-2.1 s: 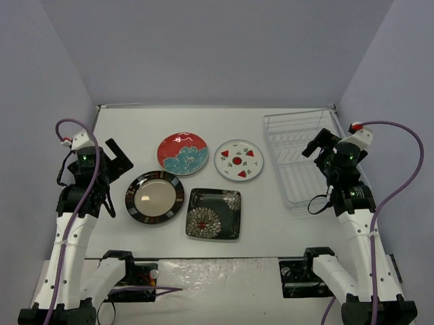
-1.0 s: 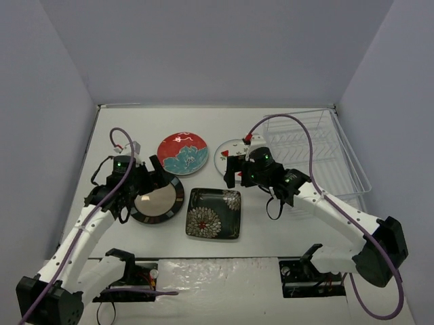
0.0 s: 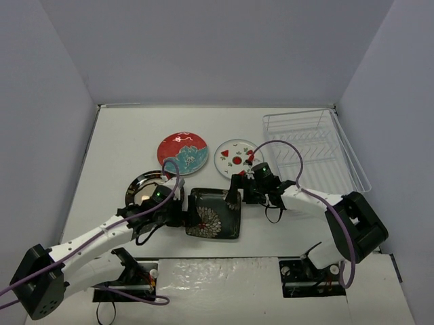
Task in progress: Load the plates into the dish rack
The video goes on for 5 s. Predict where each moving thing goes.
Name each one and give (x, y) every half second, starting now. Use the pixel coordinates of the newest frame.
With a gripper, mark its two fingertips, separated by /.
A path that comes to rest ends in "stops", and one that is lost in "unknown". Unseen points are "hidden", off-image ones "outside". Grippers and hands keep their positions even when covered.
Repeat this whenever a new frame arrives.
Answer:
black square floral plate: (214, 213) (214, 214) (214, 213) (214, 215) (214, 215) (218, 209) (223, 194) (245, 157) (267, 126) (260, 131) (252, 136)
robot's left gripper: (178, 217)/(200, 218) (181, 222)/(202, 224) (189, 219)/(205, 221) (191, 220)/(201, 221) (189, 219)/(205, 220) (186, 197)/(209, 199) (178, 186)/(202, 187) (173, 183)/(198, 183) (179, 169)/(202, 165) (220, 151)/(232, 144) (232, 142)/(241, 137)
robot's right gripper: (226, 200)/(246, 200) (221, 196)/(236, 195) (226, 198)/(236, 197) (232, 199)/(236, 199) (235, 201)/(237, 201) (239, 193)/(240, 193) (247, 181)/(249, 181) (280, 143)/(282, 144) (296, 127)/(297, 129) (292, 132)/(293, 134) (282, 135)/(284, 136)

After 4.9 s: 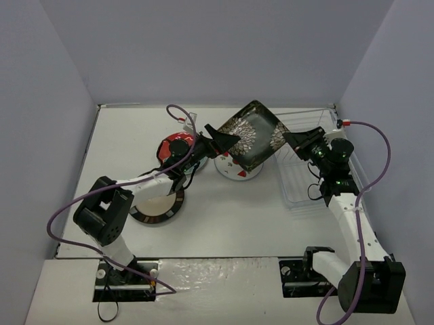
black square floral plate: (253, 136) (247, 136) (248, 150) (244, 155) (243, 157) (277, 136) (318, 127) (339, 126) (337, 128) (336, 129) (332, 132)
robot's left gripper: (230, 143)/(240, 138) (237, 136)/(238, 135) (237, 148)/(238, 147) (234, 150)/(235, 150) (231, 150)/(235, 150) (182, 136)/(205, 135) (156, 149)/(182, 146) (154, 150)/(181, 148) (150, 156)/(175, 153) stops
robot's right gripper: (285, 134)/(286, 135) (277, 141)/(279, 143) (267, 137)/(283, 138) (255, 149)/(264, 144) (251, 148)/(252, 147) (293, 123)/(297, 124) (336, 105)/(340, 104) (339, 112)/(343, 110) (334, 117)/(338, 115) (336, 116)/(340, 115) (331, 121)/(335, 120)

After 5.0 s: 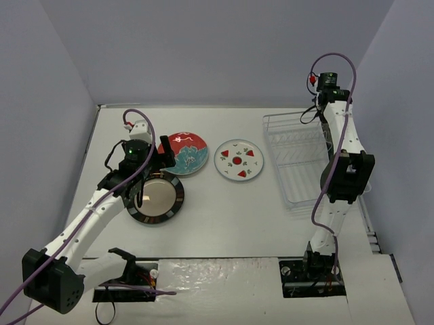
beige plate with dark striped rim: (155, 197) (155, 197) (155, 197) (155, 197) (155, 197) (155, 197) (155, 197) (155, 197) (158, 193) (161, 189) (162, 189)
red plate with teal flower: (182, 154) (182, 154) (182, 154) (182, 154) (182, 154) (182, 154) (182, 154) (182, 154) (185, 150) (187, 147) (188, 146)
robot's left gripper: (147, 156)/(173, 152) (148, 156)/(173, 152) (149, 156)/(174, 153) (147, 157)/(173, 154) (145, 159)/(170, 156) (146, 166)/(171, 161) (124, 191)/(148, 177) (119, 219)/(135, 199) (127, 213)/(138, 198) (135, 207)/(137, 204) (139, 200)/(140, 198)
robot's right gripper: (331, 121)/(335, 120) (332, 124)/(335, 123) (326, 120)/(342, 116) (334, 110)/(360, 107) (345, 100)/(374, 100) (307, 87)/(338, 85) (221, 140)/(246, 133) (179, 184)/(199, 178) (175, 187)/(194, 182) (178, 189)/(197, 185) (183, 187)/(202, 184)

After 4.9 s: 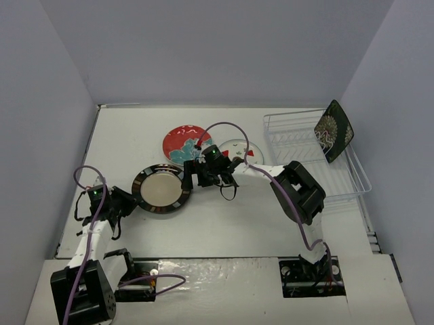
beige plate with dark striped rim: (161, 189) (166, 187) (168, 187) (170, 189) (171, 191) (173, 192) (181, 164) (238, 105) (307, 96) (319, 108) (328, 116)
robot's left gripper: (138, 201)/(139, 199) (144, 198)/(145, 196) (146, 198)/(147, 197) (149, 200)/(149, 199) (150, 202)/(151, 201) (147, 208)/(153, 196) (137, 199)/(150, 183) (121, 182)/(137, 164) (116, 176)/(133, 158) (111, 177)/(130, 161) (108, 178)/(127, 162)
robot's right gripper: (182, 187)/(201, 184) (178, 187)/(196, 187) (181, 188)/(195, 193) (175, 194)/(185, 203) (183, 199)/(186, 202) (185, 198)/(187, 200) (192, 171)/(195, 171) (256, 104)/(260, 103) (314, 88)/(318, 87) (333, 104)/(337, 102) (338, 108)/(341, 106)

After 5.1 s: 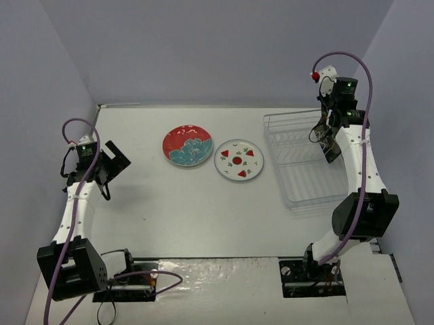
beige plate with dark striped rim: (328, 116) (327, 124) (323, 131) (321, 133) stops
robot's left gripper: (108, 178)/(127, 162) (107, 178)/(127, 162) (106, 178)/(126, 162) (106, 178)/(126, 162) (106, 178)/(125, 162) (107, 178)/(127, 162) (131, 164)/(151, 152) (156, 163)/(173, 151) (167, 151)/(179, 142) (173, 151)/(174, 149) (168, 152)/(169, 151)
robot's right gripper: (338, 107)/(341, 106) (333, 109)/(336, 108) (330, 115)/(333, 114) (327, 119)/(330, 118) (325, 119)/(334, 116) (324, 111)/(352, 104) (300, 84)/(331, 80) (263, 112)/(289, 114) (262, 116)/(286, 120) (262, 117)/(286, 120) (247, 123)/(267, 126)

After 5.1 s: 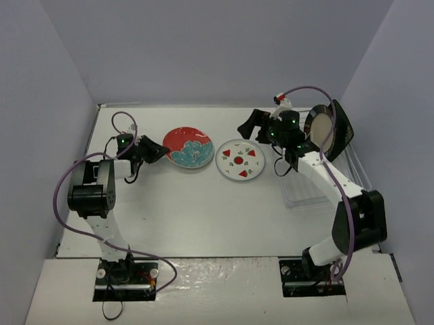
red plate with teal flower: (189, 148) (183, 154) (181, 160) (181, 154) (180, 151) (203, 137) (269, 100) (312, 105) (314, 120) (316, 125) (317, 118)
robot's left gripper: (168, 151)/(168, 150) (162, 158)/(163, 156) (160, 164)/(161, 162) (160, 160)/(160, 159) (159, 159)/(160, 158) (152, 160)/(165, 145) (133, 161)/(153, 149) (128, 167)/(149, 155) (124, 171)/(146, 159) (126, 172)/(147, 160) (128, 170)/(149, 158)
robot's right gripper: (237, 130)/(257, 133) (201, 157)/(218, 166) (192, 166)/(205, 178) (191, 162)/(201, 173) (192, 156)/(194, 158) (212, 141)/(214, 142) (289, 93)/(294, 92) (325, 102)/(329, 101) (322, 114)/(326, 112) (323, 117)/(327, 116) (324, 110)/(328, 109)

